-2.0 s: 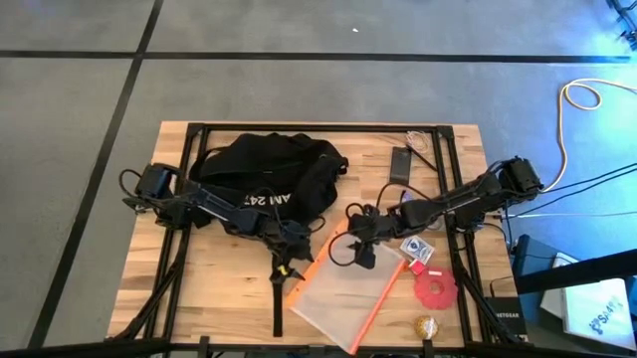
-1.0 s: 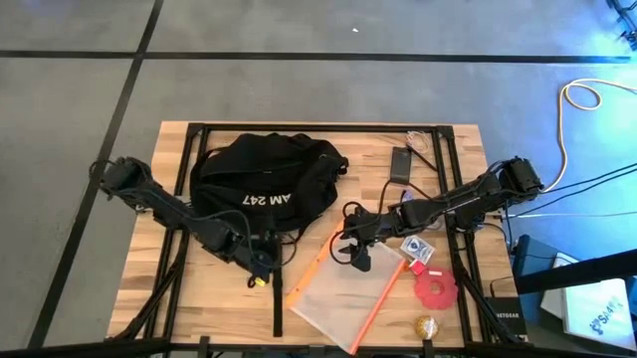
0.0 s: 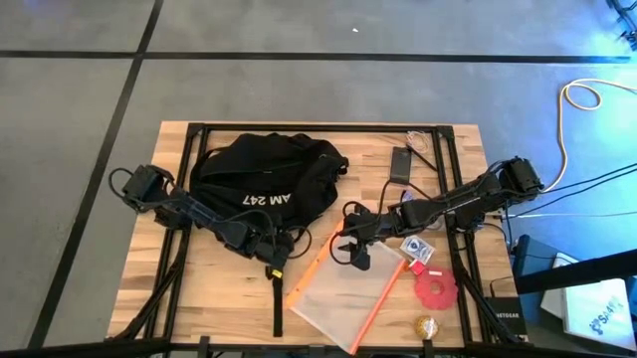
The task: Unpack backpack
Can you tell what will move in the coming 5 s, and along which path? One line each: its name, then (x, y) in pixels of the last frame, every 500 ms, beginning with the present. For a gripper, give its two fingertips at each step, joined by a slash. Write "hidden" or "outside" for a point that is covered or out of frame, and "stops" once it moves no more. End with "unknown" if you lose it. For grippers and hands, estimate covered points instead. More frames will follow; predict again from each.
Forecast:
black backpack: (268, 185) (268, 185) (268, 185) (274, 188) (287, 202) (287, 204) (286, 201) (282, 174) (278, 160) stops
robot's left gripper: (288, 238)/(289, 251) (290, 243)/(290, 244) (291, 244)/(291, 244) (301, 247)/(301, 248) (309, 256)/(309, 256) (310, 260)/(309, 265) (303, 238)/(302, 253) (288, 199)/(292, 211) (300, 193)/(303, 205) (322, 236)/(319, 248) (327, 261)/(323, 273)
robot's right gripper: (339, 248)/(340, 237) (335, 248)/(336, 237) (337, 248)/(338, 237) (337, 247)/(338, 236) (336, 244)/(338, 233) (320, 222)/(323, 210) (324, 213)/(328, 202) (325, 215)/(328, 204) (332, 242)/(333, 230) (372, 290)/(367, 278) (382, 307)/(377, 294)

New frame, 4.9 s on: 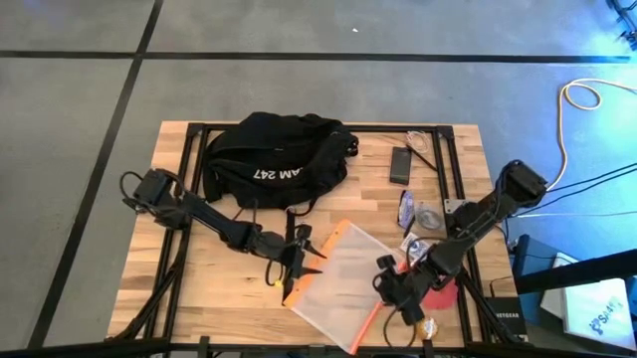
mesh pouch with orange trim: (345, 285) (345, 285) (344, 283) (338, 274) (334, 267) (330, 262) (326, 256) (324, 254) (322, 254) (320, 253) (316, 249)
robot's left gripper: (326, 259)/(323, 271) (329, 262)/(325, 274) (329, 259)/(325, 271) (328, 257)/(325, 269) (319, 247)/(318, 258) (320, 246)/(319, 257) (320, 246)/(319, 257) (320, 245)/(319, 257) (322, 246)/(321, 257) (325, 252)/(324, 264) (329, 260)/(327, 271)
robot's right gripper: (383, 303)/(377, 291) (377, 321)/(370, 307) (371, 315)/(362, 294) (361, 300)/(355, 282) (361, 298)/(354, 282) (358, 292)/(351, 276) (354, 276)/(348, 260) (339, 265)/(336, 249) (338, 266)/(335, 253) (334, 259)/(333, 253) (329, 251)/(329, 245)

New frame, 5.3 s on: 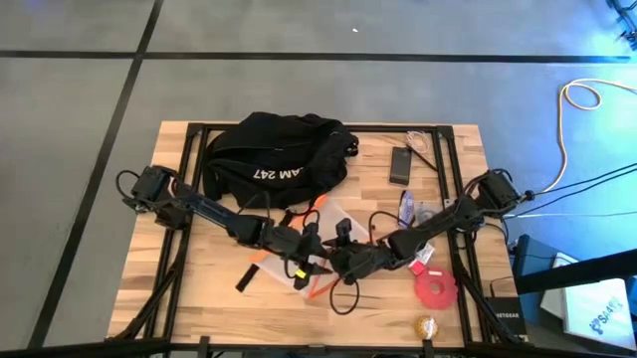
robot's left gripper: (334, 260)/(332, 272) (325, 250)/(326, 263) (324, 240)/(325, 253) (323, 245)/(324, 257) (315, 231)/(317, 242) (321, 243)/(323, 255) (316, 241)/(318, 252) (316, 240)/(318, 251) (318, 243)/(320, 258) (319, 241)/(322, 264) (317, 233)/(320, 256)

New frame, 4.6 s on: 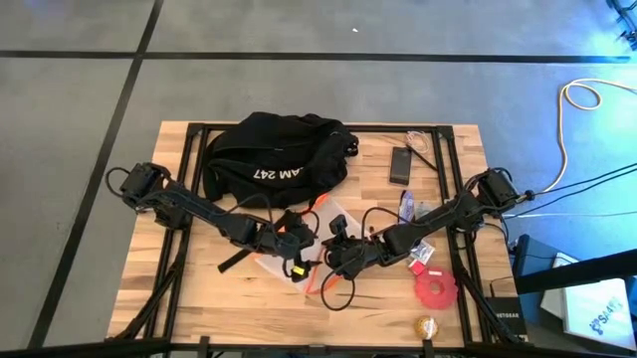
mesh pouch with orange trim: (314, 244) (315, 244) (315, 244) (316, 244) (316, 243) (314, 239) (312, 237) (315, 234) (320, 229) stops
robot's left gripper: (318, 238)/(322, 261) (317, 232)/(320, 255) (317, 227)/(320, 250) (318, 231)/(320, 248) (320, 241)/(320, 242) (317, 235)/(317, 235) (316, 228)/(316, 228) (318, 226)/(318, 226) (321, 215)/(321, 215) stops
robot's right gripper: (323, 243)/(323, 243) (323, 243)/(323, 243) (320, 246)/(320, 246) (318, 247)/(318, 247) (319, 246)/(319, 246) (321, 245)/(320, 236) (337, 253)/(339, 237) (393, 238)/(400, 223) (397, 225)/(406, 214) stops

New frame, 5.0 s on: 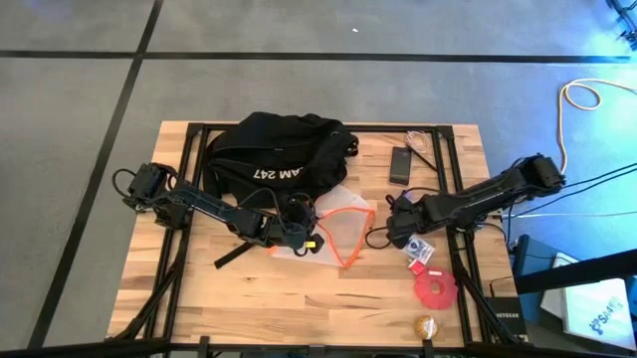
blue correction tape dispenser: (406, 210) (406, 210) (406, 210) (406, 209) (405, 207) (403, 207) (399, 205) (389, 230) (374, 251) (357, 242) (342, 229)
robot's right gripper: (401, 226)/(409, 218) (402, 223)/(406, 218) (400, 221)/(401, 221) (412, 227)/(416, 217) (401, 225)/(404, 213) (402, 223)/(405, 215) (402, 220)/(402, 219) (394, 240)/(394, 239) (384, 280)/(384, 280) (363, 258)/(363, 258) (344, 239)/(344, 239)

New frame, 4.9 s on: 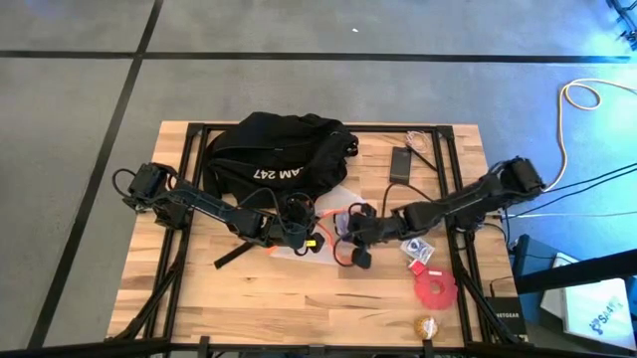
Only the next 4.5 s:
robot's right gripper: (344, 240)/(344, 240) (341, 238)/(343, 230) (351, 263)/(351, 252) (391, 271)/(395, 263) (401, 272)/(405, 264) (412, 266)/(418, 258) (412, 267)/(419, 257) (411, 275)/(420, 262) stops

